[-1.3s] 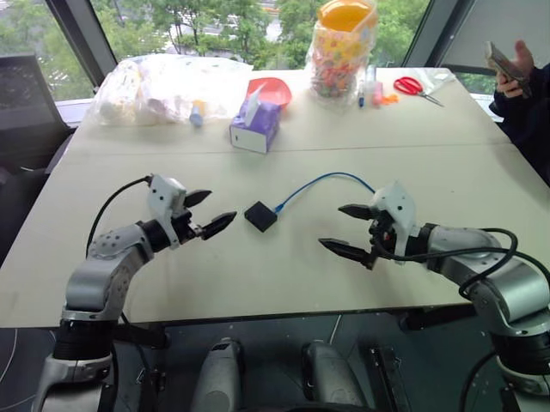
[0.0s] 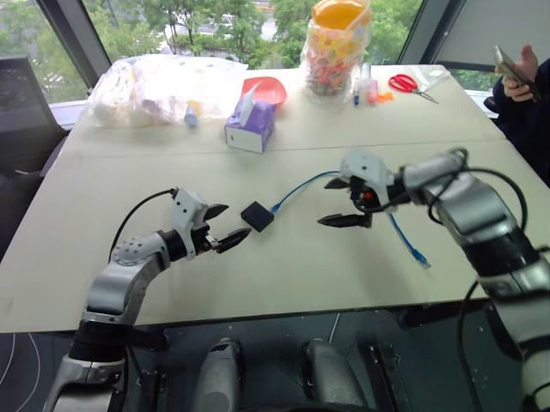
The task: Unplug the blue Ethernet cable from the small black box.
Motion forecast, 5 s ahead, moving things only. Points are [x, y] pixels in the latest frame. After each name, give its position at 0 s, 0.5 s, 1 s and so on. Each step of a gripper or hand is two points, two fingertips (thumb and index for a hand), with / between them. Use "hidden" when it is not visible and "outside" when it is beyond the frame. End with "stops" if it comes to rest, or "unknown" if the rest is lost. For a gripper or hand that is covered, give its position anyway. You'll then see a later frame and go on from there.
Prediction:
small black box: [259, 216] [259, 216] [257, 216] [255, 215] [270, 187] [260, 177] [252, 184] [247, 194] [243, 203] stops
blue Ethernet cable: [356, 197] [356, 197] [355, 197] [355, 197] [361, 193] [358, 192] [355, 196] [352, 203] [351, 208] stops
left gripper: [229, 206]/[252, 228] [219, 207]/[245, 227] [211, 209]/[239, 227] [205, 209]/[234, 227] [214, 192]/[240, 209] [231, 183]/[250, 199] [236, 186]/[249, 201] [238, 192]/[245, 205] stops
right gripper: [324, 187]/[317, 221] [291, 186]/[299, 216] [276, 195]/[287, 216] [270, 204]/[279, 215] [283, 184]/[286, 190] [275, 176]/[276, 182] [271, 181]/[271, 196] [271, 188]/[268, 214] [266, 191]/[262, 221] [266, 196]/[261, 219] [265, 201]/[261, 217]

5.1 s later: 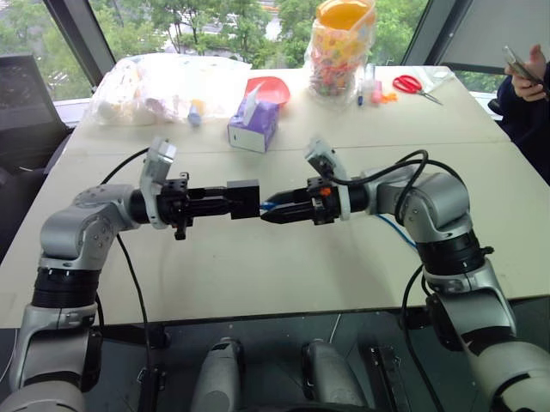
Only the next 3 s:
small black box: [243, 199] [236, 198] [227, 197] [219, 197] [237, 193] [254, 190] [265, 187]
blue Ethernet cable: [352, 211] [358, 212] [366, 214] [374, 215] [377, 210] [380, 205] [382, 203]
smartphone: [525, 70] [523, 73] [522, 76] [518, 79] stops
left gripper: [241, 192]/[242, 204] [233, 191]/[235, 204] [224, 190]/[226, 203] [217, 191]/[218, 203] [227, 188]/[234, 202] [237, 185]/[249, 201] [233, 183]/[252, 201]
right gripper: [265, 202]/[260, 217] [272, 199]/[269, 211] [282, 195]/[279, 204] [292, 191]/[290, 197] [307, 185]/[296, 198] [322, 179]/[302, 199] [332, 181]/[308, 206]
human hand: [536, 45]/[507, 69] [534, 50]/[504, 72] [530, 56]/[501, 76] [525, 60]/[496, 79] [519, 63]/[497, 79] [514, 65]/[497, 80] [510, 67]/[497, 80]

